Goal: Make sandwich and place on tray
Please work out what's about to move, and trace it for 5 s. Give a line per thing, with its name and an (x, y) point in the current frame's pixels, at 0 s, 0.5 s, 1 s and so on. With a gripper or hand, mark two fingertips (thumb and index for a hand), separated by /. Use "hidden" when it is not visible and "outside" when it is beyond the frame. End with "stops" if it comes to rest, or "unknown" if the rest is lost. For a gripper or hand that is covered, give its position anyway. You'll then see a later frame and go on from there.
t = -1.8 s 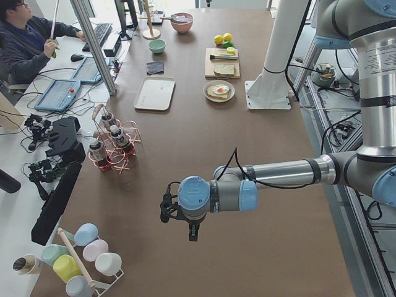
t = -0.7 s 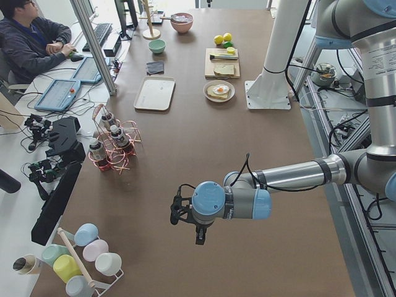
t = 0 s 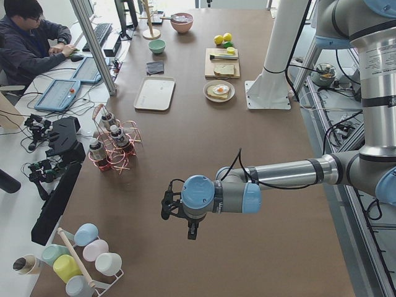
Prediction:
hand on the left: (73, 46)/(78, 50) (66, 41)/(71, 45) stops
hand on the right: (56, 48)/(51, 51) (60, 47)/(57, 53) (62, 47)/(60, 53) (64, 46)/(61, 53) (64, 43)/(66, 49) stops
robot's left gripper: (190, 230)/(193, 206) (184, 224)/(186, 200) (174, 207)/(180, 184) (153, 169)/(166, 152) (154, 151)/(164, 134) (169, 129)/(174, 114) (184, 109)/(187, 95) (191, 104)/(193, 90) stops
robot's right gripper: (209, 7)/(210, 2) (208, 7)/(210, 2) (203, 5)/(203, 0) (198, 3)/outside (194, 9)/(193, 7) (196, 26)/(196, 24) (208, 45)/(209, 42) (220, 56)/(220, 52) (226, 62)/(227, 58) (229, 66)/(229, 63) (229, 68)/(229, 66)

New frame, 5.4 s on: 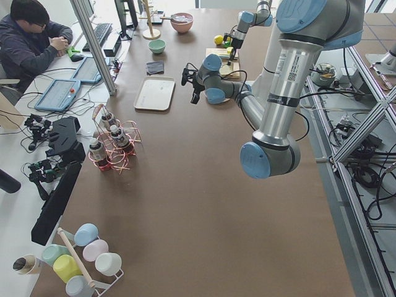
hand on the right: (63, 46)/(61, 54) (63, 44)/(63, 51) (63, 42)/(65, 49) (63, 40)/(67, 46) stops
robot's right gripper: (228, 65)/(228, 65) (224, 58)/(224, 58) (221, 57)/(221, 56) (220, 69)/(220, 69) (223, 77)/(223, 77) (224, 79)/(224, 78) (224, 79)/(224, 79) (223, 80)/(223, 80) stops

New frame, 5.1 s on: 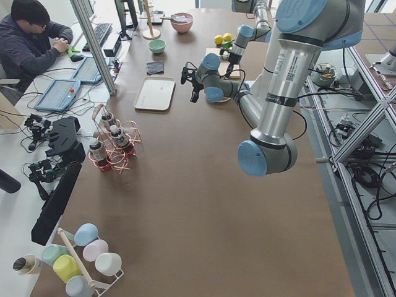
robot's left gripper: (191, 102)/(194, 88) (194, 104)/(196, 91) (202, 106)/(203, 93) (213, 105)/(212, 93) (216, 103)/(215, 97) (216, 104)/(215, 98) (218, 104)/(217, 98) (218, 104)/(218, 99) stops
robot's right gripper: (223, 82)/(224, 79) (210, 73)/(213, 69) (194, 56)/(196, 50) (188, 39)/(188, 33) (189, 32)/(188, 25) stops

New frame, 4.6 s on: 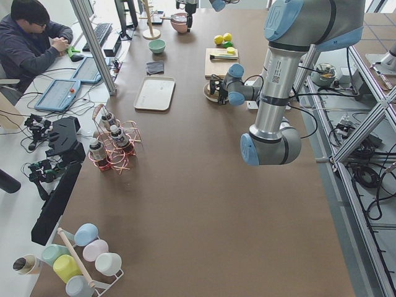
plain bread slice: (218, 87) (217, 86) (215, 84) (197, 83) (169, 82) (155, 83) stops
round white plate: (219, 91) (217, 89) (215, 88) (198, 86) (171, 85) (158, 86) (156, 88) stops
bread slice with fried egg: (218, 92) (217, 90) (215, 88) (197, 87) (170, 86) (156, 87) (155, 88) stops
robot's left gripper: (219, 104)/(218, 101) (218, 101)/(218, 101) (213, 97)/(213, 97) (196, 94)/(196, 94) (171, 95)/(171, 95) (152, 96)/(152, 96) (151, 97)/(151, 96) (151, 97)/(152, 89) (156, 94)/(158, 81) (164, 96)/(167, 83) (159, 124)/(166, 110)
robot's right gripper: (188, 33)/(187, 26) (188, 32)/(187, 26) (187, 30)/(187, 24) (191, 29)/(191, 22) (191, 23)/(190, 16) (191, 20)/(190, 14) (191, 20)/(190, 14) (191, 20)/(191, 14) (193, 20)/(193, 14) (198, 12)/(198, 6) (204, 3)/outside

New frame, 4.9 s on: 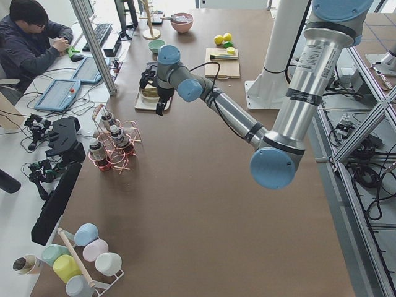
robot's left gripper: (161, 117)/(167, 102) (156, 175)/(167, 158) (163, 221)/(176, 201) (177, 229)/(185, 206) (185, 232)/(190, 208) (186, 233)/(191, 210) stops

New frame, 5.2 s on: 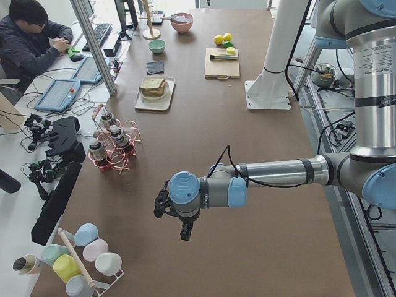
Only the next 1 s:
hand on the left: (64, 39)/(68, 43) (67, 42)/(72, 46) (71, 44)/(76, 48)
hand on the right: (63, 40)/(67, 46) (71, 37)/(75, 40) (78, 34)/(82, 33)

